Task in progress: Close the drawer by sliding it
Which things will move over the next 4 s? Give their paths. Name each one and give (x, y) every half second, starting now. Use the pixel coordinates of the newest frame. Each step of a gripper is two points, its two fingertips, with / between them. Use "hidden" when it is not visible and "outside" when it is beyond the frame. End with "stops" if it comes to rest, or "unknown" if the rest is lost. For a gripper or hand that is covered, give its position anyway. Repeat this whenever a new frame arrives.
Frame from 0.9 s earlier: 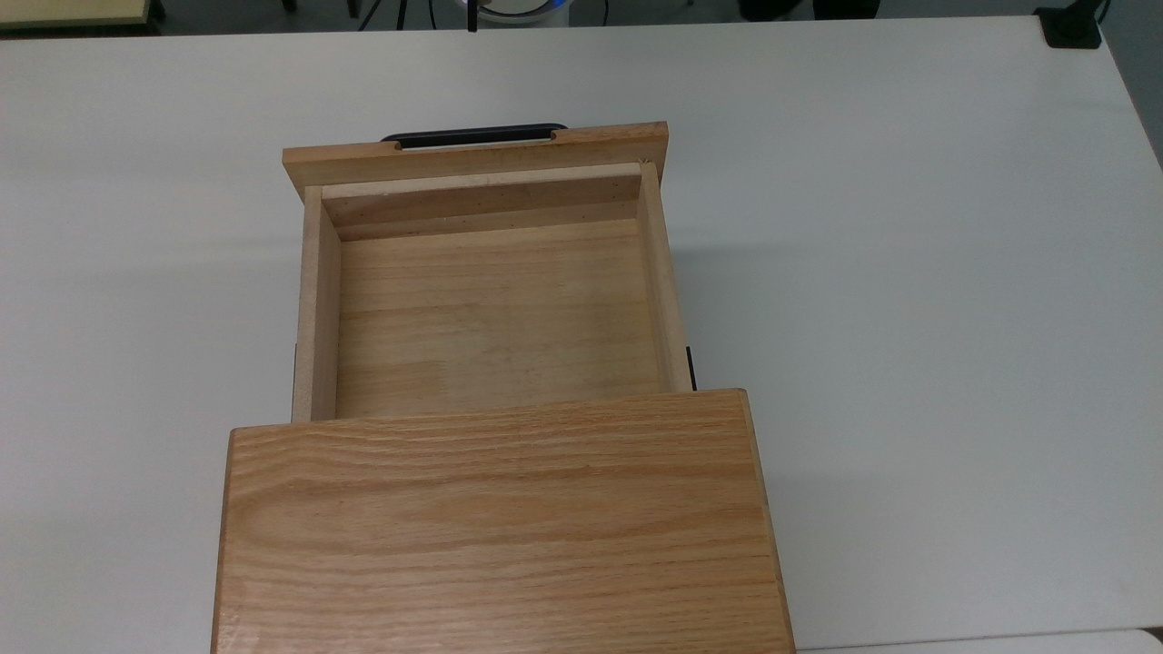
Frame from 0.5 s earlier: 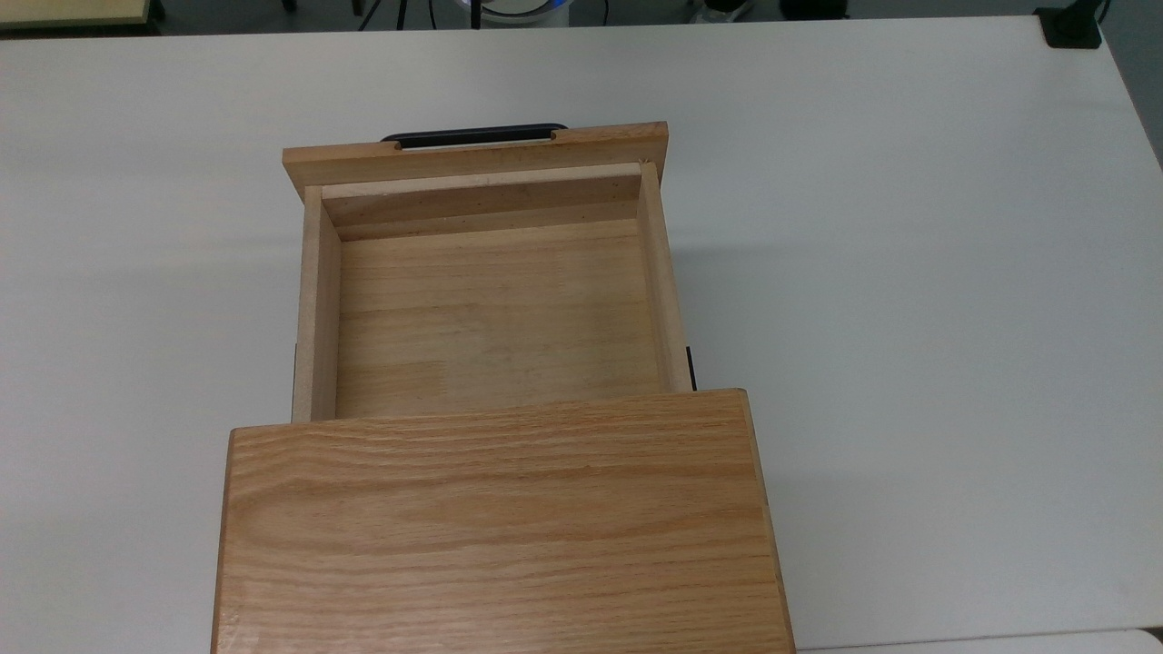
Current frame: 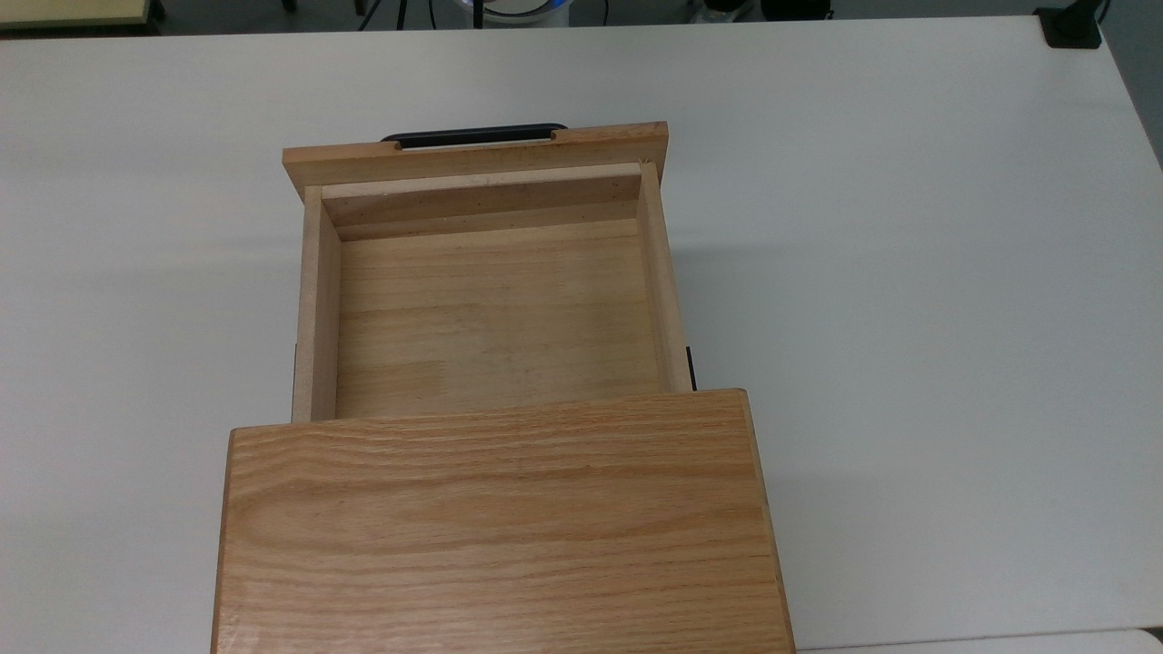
wooden drawer with black handle: (489, 296) (489, 296) (489, 296) (492, 358) (497, 462) (500, 545) (501, 565) stops
gripper: (369, 11)/(476, 23) (384, 31)/(487, 28) (482, 95)/(496, 94) (496, 198)/(497, 198) (467, 301)/(468, 301) (487, 375)/(488, 375) (483, 386)/(484, 386) (460, 351)/(461, 351) (480, 90)/(516, 109)

